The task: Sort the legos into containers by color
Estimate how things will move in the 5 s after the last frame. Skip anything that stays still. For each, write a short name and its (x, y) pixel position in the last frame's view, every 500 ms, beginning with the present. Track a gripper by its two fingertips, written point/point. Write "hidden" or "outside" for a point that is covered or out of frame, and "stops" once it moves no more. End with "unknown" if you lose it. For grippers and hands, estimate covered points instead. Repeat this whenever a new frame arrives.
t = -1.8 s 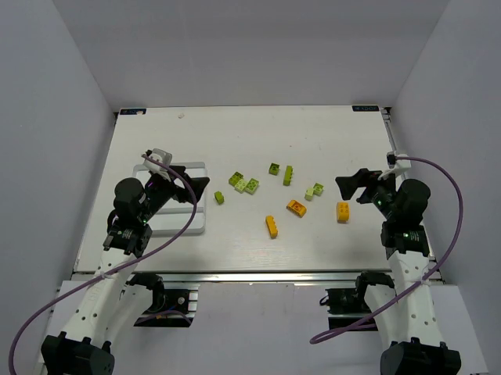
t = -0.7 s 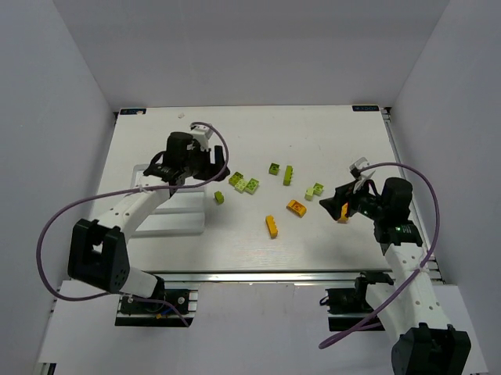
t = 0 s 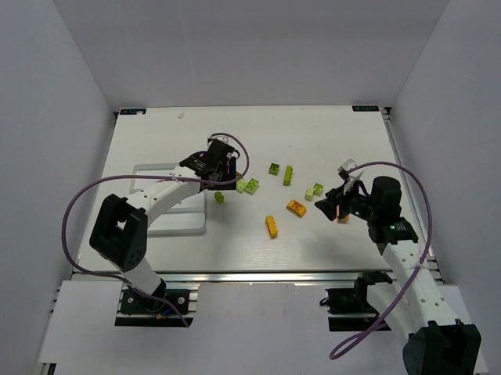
small lime green brick: (219, 198) (219, 198) (219, 198) hidden hidden (194, 171) (199, 170) hidden hidden (199, 171) (199, 171)
robot's left gripper: (209, 185)/(230, 185) (213, 193)/(227, 191) (215, 197)/(222, 196) (213, 173)/(220, 172) (188, 168)/(194, 166) (178, 169)/(194, 166) (188, 175)/(193, 174) (188, 177)/(212, 180) (174, 172)/(199, 174) (168, 171)/(194, 173) (167, 171)/(194, 173)
robot's right gripper: (315, 202)/(325, 194) (316, 201)/(326, 193) (316, 201)/(326, 193) (317, 201)/(326, 194) (316, 201)/(325, 194) (314, 203)/(326, 193) (310, 207)/(321, 195) (283, 199)/(293, 181) (251, 182)/(262, 163) (236, 170)/(246, 151) (233, 180)/(244, 163)

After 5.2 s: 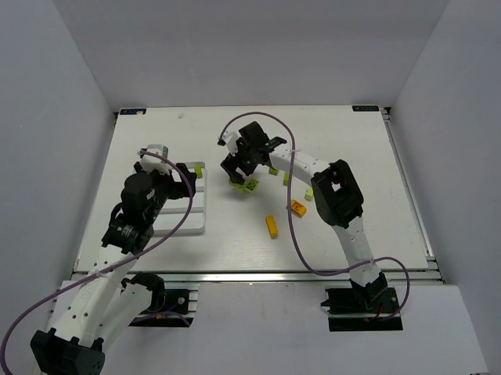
lime green brick: (236, 179) (236, 179) hidden hidden hidden (195, 180) stops
robot's right gripper: (232, 181)/(243, 165) (230, 185)/(240, 170) (231, 185)/(237, 175) (220, 178)/(226, 168) (192, 170)/(197, 159) (190, 178)/(196, 165) (204, 178)/(211, 166) (255, 159)/(269, 146) (270, 173)/(280, 157) (272, 176)/(277, 166) (251, 170)/(254, 163)

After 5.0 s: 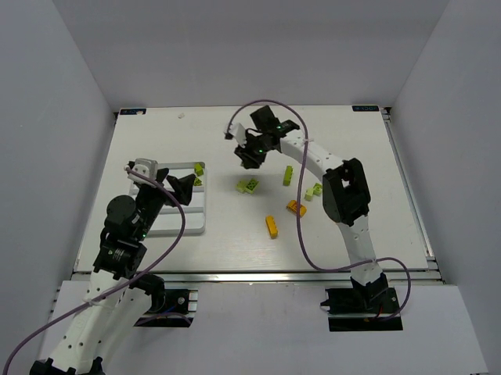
square lime green brick: hidden (185, 169) (174, 176) hidden (165, 180) (165, 180) (165, 180) (165, 180) hidden (165, 180) (165, 180)
robot's left gripper: (169, 168)/(193, 174) (162, 167)/(187, 172) (163, 167)/(189, 172) (195, 173)/(199, 175) (246, 180)/(260, 184) (273, 174)/(293, 178) (278, 177)/(289, 179) (263, 176)/(269, 177) (174, 155)/(181, 152) (168, 171)/(174, 168) (166, 175)/(179, 169)
robot's right gripper: (245, 168)/(247, 160) (184, 173)/(186, 165) (182, 180)/(187, 163) (235, 154)/(237, 152) (316, 173)/(318, 172) (338, 170)/(338, 170) (336, 175)/(336, 175) (333, 179)/(333, 179) (331, 181)/(331, 181) stops

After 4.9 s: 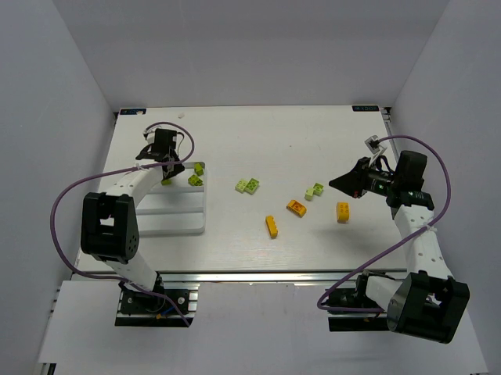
pale green brick: (241, 186) (241, 186) (241, 186) hidden hidden hidden hidden (186, 193) (188, 197) stops
robot's left gripper: (168, 174)/(177, 170) (179, 167)/(181, 166) (226, 184)/(240, 183) (224, 184)/(242, 189) (227, 184)/(245, 191) (236, 182)/(244, 186) (205, 165)/(215, 165) (180, 189)/(189, 188) (176, 195)/(195, 193) (197, 180)/(199, 180) (197, 179)/(214, 181)
robot's right gripper: (330, 181)/(330, 181) (324, 185)/(329, 181) (309, 191)/(326, 180) (310, 190)/(328, 179) (310, 189)/(328, 178) (310, 189)/(328, 177) (317, 184)/(322, 181) (318, 183)/(318, 183) (308, 191)/(322, 180) (299, 198)/(314, 184) (297, 184)/(308, 169)

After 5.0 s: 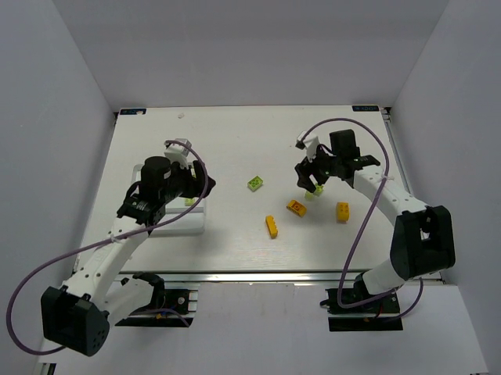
small pale green brick: (309, 194) hidden (309, 194) hidden hidden (220, 172) hidden (198, 202) stops
robot's left gripper: (197, 179)/(215, 181) (195, 176)/(213, 179) (193, 175)/(211, 178) (193, 175)/(211, 178) (193, 175)/(211, 178) (181, 172)/(201, 176) (167, 168)/(189, 172) (168, 168)/(189, 171) (200, 174)/(201, 175) (233, 177)/(249, 181) (244, 173)/(260, 181)
robot's right gripper: (298, 184)/(309, 169) (300, 194)/(305, 180) (303, 197)/(308, 181) (307, 200)/(311, 187) (307, 194)/(309, 187) (235, 176)/(236, 167) (195, 192)/(197, 185) (191, 198)/(194, 186) (240, 176)/(240, 176) (293, 196)/(301, 184) (297, 191)/(302, 184)

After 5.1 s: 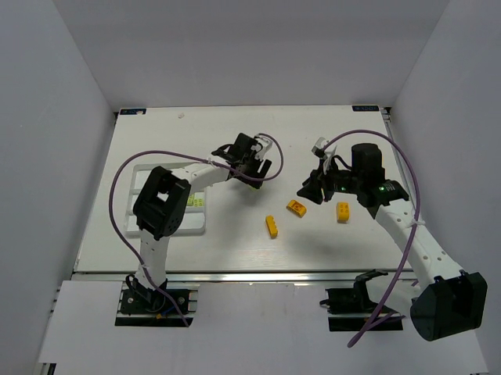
light green upturned brick: (255, 184) hidden hidden hidden hidden (168, 201) stops
square light green brick: (320, 190) (320, 190) hidden hidden hidden hidden (320, 190) (320, 190) hidden (294, 173) (244, 167)
robot's left gripper: (245, 175)/(261, 184) (250, 181)/(257, 186) (229, 168)/(238, 170) (168, 186)/(178, 184) (162, 197)/(172, 195) (167, 194)/(177, 191) (174, 174)/(193, 173) (177, 174)/(196, 174) (177, 174)/(196, 174) (177, 174)/(196, 174) (173, 169)/(192, 170)
robot's right gripper: (297, 192)/(302, 184) (297, 195)/(303, 186) (301, 192)/(306, 185) (303, 192)/(309, 185) (304, 191)/(313, 182) (308, 191)/(320, 181) (318, 190)/(335, 185) (316, 189)/(333, 188) (316, 191)/(326, 190) (309, 189)/(317, 187) (235, 164)/(238, 156)

